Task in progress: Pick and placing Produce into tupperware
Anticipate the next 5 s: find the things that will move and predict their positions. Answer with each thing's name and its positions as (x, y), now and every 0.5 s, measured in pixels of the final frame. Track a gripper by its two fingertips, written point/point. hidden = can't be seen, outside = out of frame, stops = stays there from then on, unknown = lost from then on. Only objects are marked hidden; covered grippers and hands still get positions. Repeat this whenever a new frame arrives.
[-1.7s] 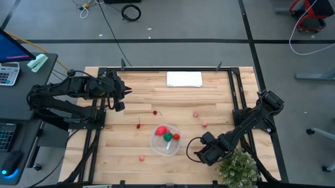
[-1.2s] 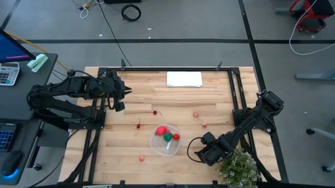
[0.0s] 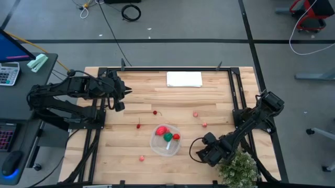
red strawberry: hidden (187, 143) hidden (171, 145) hidden (172, 147) stops
robot's left gripper: (131, 89)/(131, 91) (132, 88)/(133, 90) (132, 88)/(133, 90) (132, 88)/(133, 90) (133, 88)/(133, 91) (136, 102)/(137, 108) (138, 116)/(139, 121) (137, 120)/(138, 124) (137, 124)/(139, 128) (139, 123)/(140, 127) (153, 132)/(153, 132)
robot's right gripper: (208, 149)/(208, 149) (180, 131)/(180, 131) (163, 134)/(163, 134) (167, 142)/(167, 142) (165, 140)/(167, 136) (165, 134)/(167, 130) (169, 139)/(170, 135) (168, 138)/(170, 133) (169, 138)/(170, 133) (169, 138)/(170, 133) (169, 133)/(170, 128)

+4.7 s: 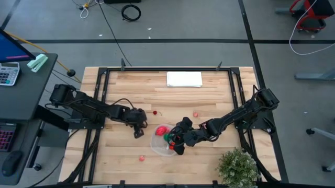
dark red cherry: (155, 112) (155, 112) (155, 112) hidden (155, 112) (155, 112) hidden hidden hidden (157, 138) (157, 137)
robot's left gripper: (143, 126)/(144, 127) (155, 138)/(155, 138) (159, 137)/(158, 144) (152, 112)/(153, 118) (151, 107)/(152, 112) (153, 108)/(154, 115) (154, 109)/(155, 116) (155, 112)/(155, 114) (154, 123)/(154, 124) (160, 135)/(159, 142) (166, 127)/(165, 136)
robot's right gripper: (169, 137)/(170, 133) (170, 132)/(171, 128) (170, 133)/(172, 129) (171, 133)/(173, 129) (171, 133)/(173, 129) (171, 133)/(173, 128) (171, 133)/(173, 128) (171, 133)/(173, 128) (172, 132)/(173, 128) (171, 131)/(173, 127) (178, 125)/(180, 121)

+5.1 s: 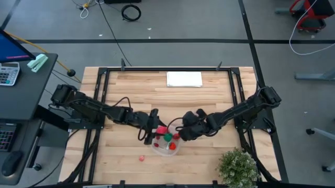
small pink fruit: (195, 114) hidden hidden hidden hidden hidden hidden hidden hidden (163, 146) (162, 146)
robot's left gripper: (166, 127)/(165, 135) (165, 126)/(164, 134) (165, 126)/(164, 133) (165, 126)/(164, 133) (165, 126)/(164, 133) (165, 126)/(164, 133) (166, 126)/(165, 133) (165, 124)/(165, 130) (161, 113)/(161, 120) (160, 111)/(161, 117) (160, 112)/(161, 117)
robot's right gripper: (182, 123)/(184, 120) (193, 117)/(198, 113) (195, 115)/(200, 111) (191, 114)/(196, 111) (193, 115)/(199, 112) (194, 114)/(198, 112) (189, 115)/(192, 114) (174, 124)/(175, 122) (171, 133)/(173, 130) (168, 134)/(171, 128) (196, 133)/(200, 129)

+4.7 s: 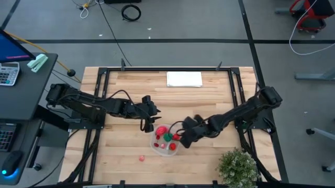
robot's left gripper: (160, 112)/(161, 117) (160, 112)/(161, 117) (160, 112)/(161, 117) (160, 112)/(161, 116) (160, 112)/(161, 116) (160, 112)/(161, 116) (153, 113)/(153, 117) (150, 119)/(150, 123) (135, 143)/(134, 147) (141, 150)/(140, 155) (141, 156)/(140, 163)
robot's right gripper: (179, 134)/(183, 129) (199, 130)/(203, 126) (203, 127)/(208, 123) (202, 126)/(207, 123) (202, 126)/(206, 123) (189, 126)/(191, 124) (170, 136)/(172, 132) (168, 135)/(171, 129) (169, 135)/(172, 129) (169, 127)/(171, 119) (174, 108)/(176, 100)

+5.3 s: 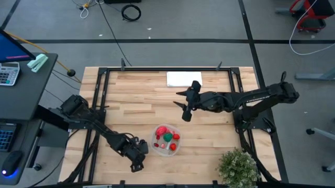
robot's left gripper: (141, 155)/(142, 161) (141, 156)/(142, 160) (142, 158)/(142, 159) (152, 143)/(152, 144) (158, 132)/(159, 136) (143, 117)/(145, 123) (120, 90)/(121, 94) (105, 94)/(105, 96) (130, 124)/(129, 127) (124, 108)/(123, 112) (131, 116)/(130, 119)
robot's right gripper: (173, 102)/(176, 94) (173, 97)/(176, 89) (175, 111)/(177, 103) (178, 117)/(179, 109) (179, 117)/(179, 109) (179, 117)/(179, 109) (184, 115)/(184, 108) (198, 108)/(198, 101) (192, 117)/(190, 109) (204, 116)/(201, 109) (206, 119)/(203, 111)

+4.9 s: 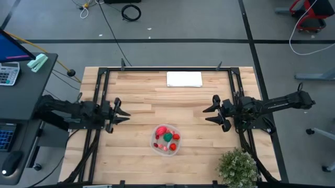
robot's right gripper: (205, 118)/(203, 111) (208, 118)/(205, 111) (212, 117)/(210, 110) (213, 117)/(210, 110) (210, 118)/(207, 111) (206, 117)/(206, 110) stops

